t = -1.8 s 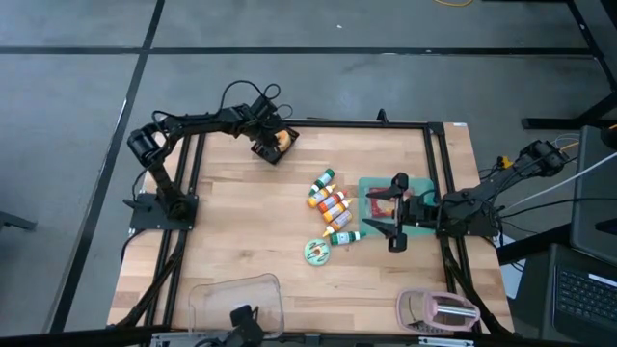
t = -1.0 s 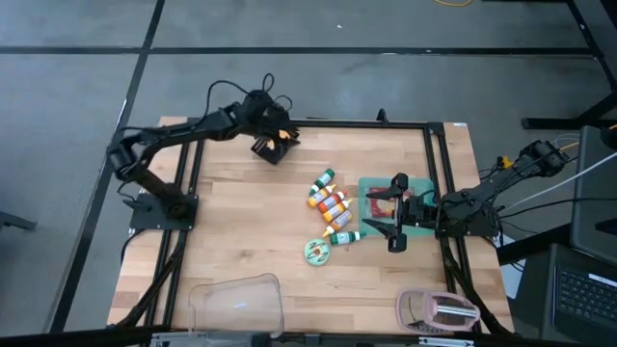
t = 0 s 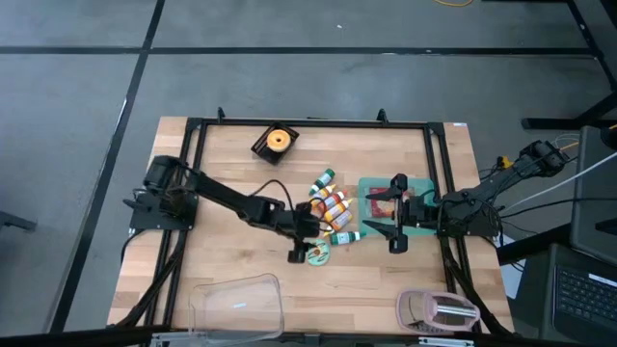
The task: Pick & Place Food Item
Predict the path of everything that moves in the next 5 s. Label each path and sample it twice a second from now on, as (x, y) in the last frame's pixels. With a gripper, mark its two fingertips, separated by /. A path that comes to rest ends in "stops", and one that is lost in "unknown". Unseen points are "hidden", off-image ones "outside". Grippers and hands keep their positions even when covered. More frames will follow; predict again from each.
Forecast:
mint-frosted toy donut: (316, 252) (317, 252) (318, 252) (314, 241) (295, 188) (275, 136) (275, 130) (277, 131) stops
robot's left gripper: (319, 233)/(317, 246) (319, 234)/(318, 247) (318, 237)/(317, 249) (321, 241)/(321, 242) (293, 163)/(293, 164) (268, 120)/(268, 120) (274, 131)/(274, 131) (274, 132)/(274, 132) (275, 130)/(276, 130) (275, 125)/(278, 129) (273, 124)/(277, 128)

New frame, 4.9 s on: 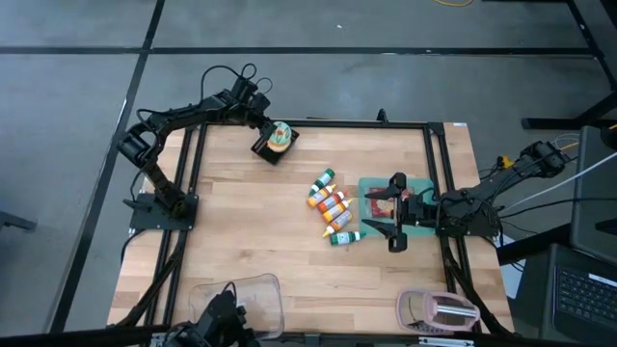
robot's left gripper: (273, 124)/(277, 128) (269, 120)/(274, 125) (292, 105)/(295, 113) (305, 173)/(306, 184) (305, 196)/(311, 206) (303, 181)/(309, 190) (305, 188)/(311, 196) (306, 185)/(312, 193) (307, 186)/(313, 194) (311, 188)/(317, 195) (312, 190)/(313, 192)

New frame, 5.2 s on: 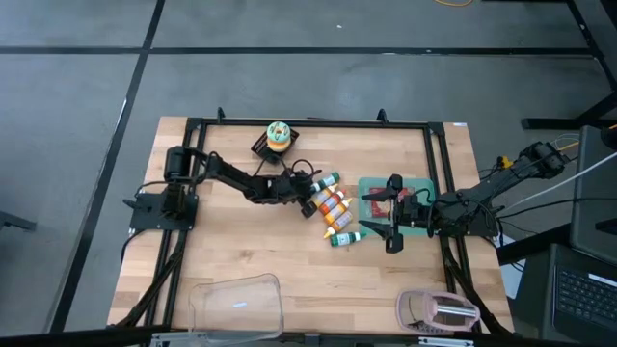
green bottle with white label: (325, 182) (329, 183) (287, 191) (255, 209) (244, 252) (228, 273) hidden hidden hidden hidden hidden
robot's left gripper: (314, 192)/(315, 193) (316, 190)/(317, 191) (272, 193)/(272, 195) (235, 210)/(235, 212) (228, 251)/(228, 253) (200, 279)/(200, 281) (186, 296)/(187, 298) (194, 301)/(195, 304) stops

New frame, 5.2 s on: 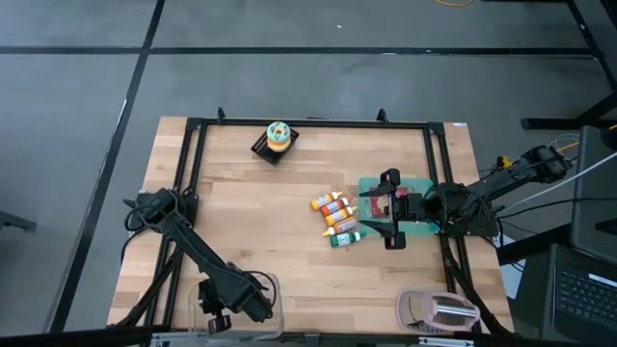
green bottle with white label: hidden hidden hidden hidden (236, 311) (239, 321) (230, 301) (250, 276) (250, 276) hidden (251, 277)
clear plastic container: (236, 308) (236, 308) (236, 308) (238, 313) (241, 321) (238, 321) (234, 298) (250, 273) stops
robot's left gripper: (199, 300)/(200, 303) (198, 297)/(199, 305) (210, 289)/(211, 299) (259, 276)/(261, 288) (251, 285)/(254, 298) (242, 273)/(245, 285) (246, 260)/(246, 262) (262, 239)/(262, 246) (261, 227)/(265, 240) (269, 263)/(272, 275) (266, 264)/(268, 276)
robot's right gripper: (359, 220)/(358, 196) (360, 220)/(358, 196) (360, 220)/(358, 196) (360, 221)/(358, 197) (361, 224)/(358, 200) (361, 223)/(358, 199) (360, 224)/(357, 200) (363, 232)/(358, 208) stops

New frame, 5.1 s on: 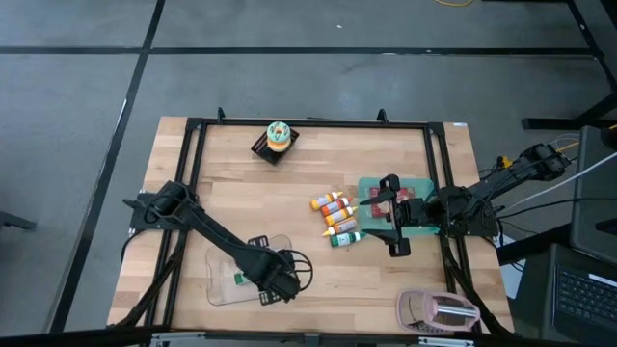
green bottle with white label: (251, 277) (251, 278) (251, 279) (252, 278) (256, 268) (260, 259) (260, 259) (259, 260) hidden (246, 272) hidden
robot's left gripper: (266, 263)/(269, 276) (264, 264)/(267, 276) (264, 267)/(267, 280) (264, 267)/(265, 274) (280, 245)/(283, 252) (266, 252)/(270, 259) (264, 252)/(267, 259) (264, 252)/(268, 261) (263, 252)/(268, 261) (263, 251)/(269, 262) (253, 266)/(256, 278)

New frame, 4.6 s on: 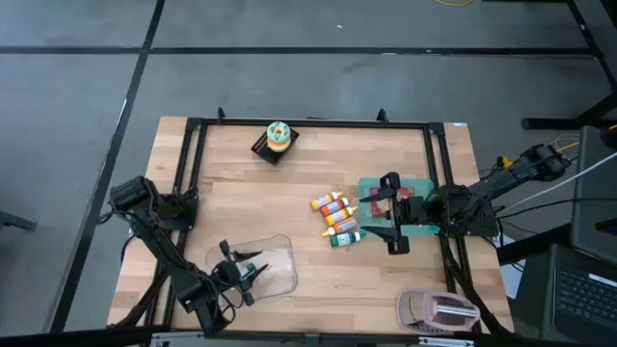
green bottle with white label: (246, 272) hidden hidden hidden hidden hidden (218, 280) hidden hidden hidden hidden
clear plastic container: (252, 271) (252, 271) (251, 271) (250, 273) (246, 278) (241, 277) (236, 276) stops
robot's left gripper: (263, 253)/(268, 264) (245, 269)/(249, 280) (228, 283)/(234, 293) (227, 281)/(232, 291) (228, 285)/(232, 293) (207, 276)/(210, 283) (208, 280)/(211, 287) (213, 282)/(216, 289) (221, 261)/(223, 268) (243, 221)/(245, 228) (234, 259)/(236, 266)

